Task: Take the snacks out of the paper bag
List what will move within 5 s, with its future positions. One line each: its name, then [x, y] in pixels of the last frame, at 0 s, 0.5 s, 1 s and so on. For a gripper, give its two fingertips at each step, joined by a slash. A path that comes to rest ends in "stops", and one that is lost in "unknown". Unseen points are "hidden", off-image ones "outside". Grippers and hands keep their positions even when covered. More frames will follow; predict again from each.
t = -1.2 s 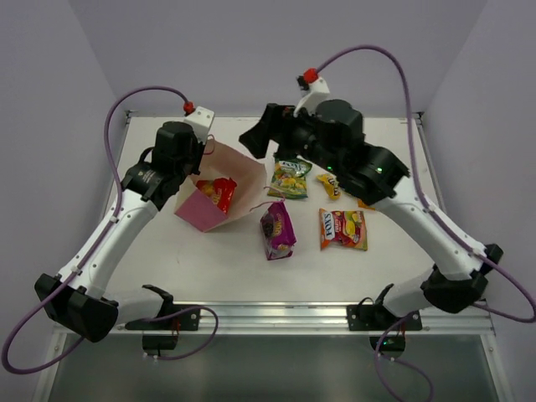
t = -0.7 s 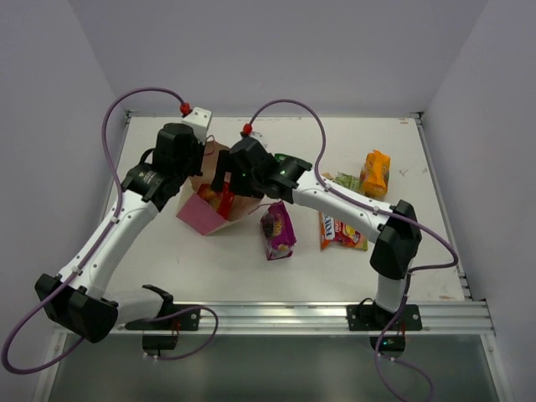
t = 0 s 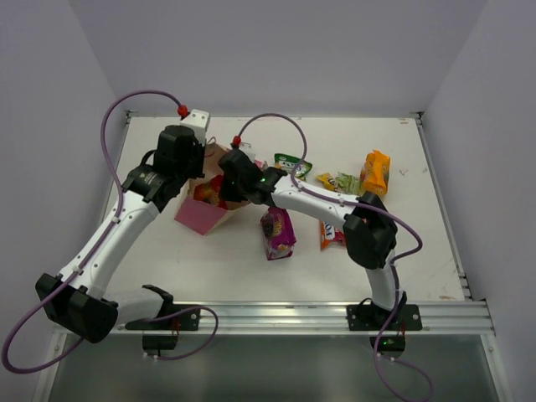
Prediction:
pink and beige paper bag: [214, 188] [214, 182] [207, 182] [204, 181] [209, 180] [219, 177] [213, 170] [202, 184] [205, 201] [210, 198] [222, 196]
red snack packet: [213, 194] [222, 165] [266, 127] [341, 129] [316, 146] [331, 154] stops
robot's left gripper: [197, 159]/[197, 159] [192, 160]/[192, 160] [188, 163]/[188, 163] [182, 163]/[182, 163] [189, 161]/[189, 161] [193, 158]/[201, 158] [160, 127]/[195, 126] [173, 143]/[197, 143] [191, 145]/[211, 147] [193, 149]/[214, 151] [186, 154]/[210, 158]
robot's right gripper: [221, 194]/[221, 194] [224, 156]/[224, 156] [285, 104]/[286, 104] [334, 118]/[334, 118] [313, 135]/[331, 139] [354, 100]/[388, 106] [430, 127]/[476, 130] [400, 154]/[443, 145] [267, 186]/[285, 158] [214, 167]/[223, 149] [213, 155]/[213, 155]

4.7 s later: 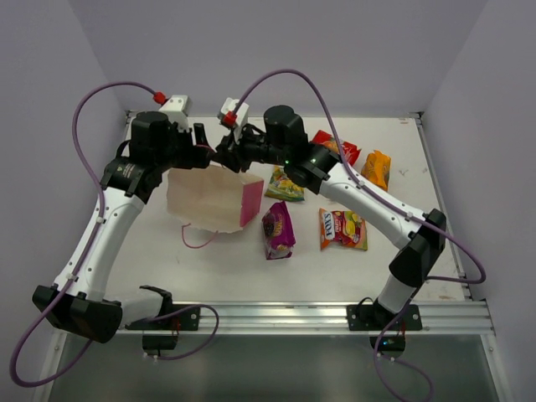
pink and beige paper bag: [214, 198] [228, 195] [239, 191] [232, 206] [221, 216] [217, 214] [214, 215] [201, 214] [193, 212] stops
robot's left gripper: [193, 151]/[213, 152] [181, 158]/[208, 164] [185, 168]/[213, 180] [190, 164]/[218, 180] [182, 154]/[214, 160] [169, 158]/[202, 160] [155, 165]/[190, 164] [145, 167]/[181, 164] [129, 170]/[167, 164] [121, 145]/[161, 138] [67, 150]/[114, 143]
robot's right gripper: [211, 158]/[215, 150] [213, 150]/[213, 150] [212, 147]/[212, 147] [217, 149]/[217, 148] [222, 155]/[222, 154] [211, 151]/[217, 142] [197, 151]/[212, 126] [209, 167]/[226, 142] [300, 142]/[333, 126] [453, 143]/[504, 147] [505, 190]/outside

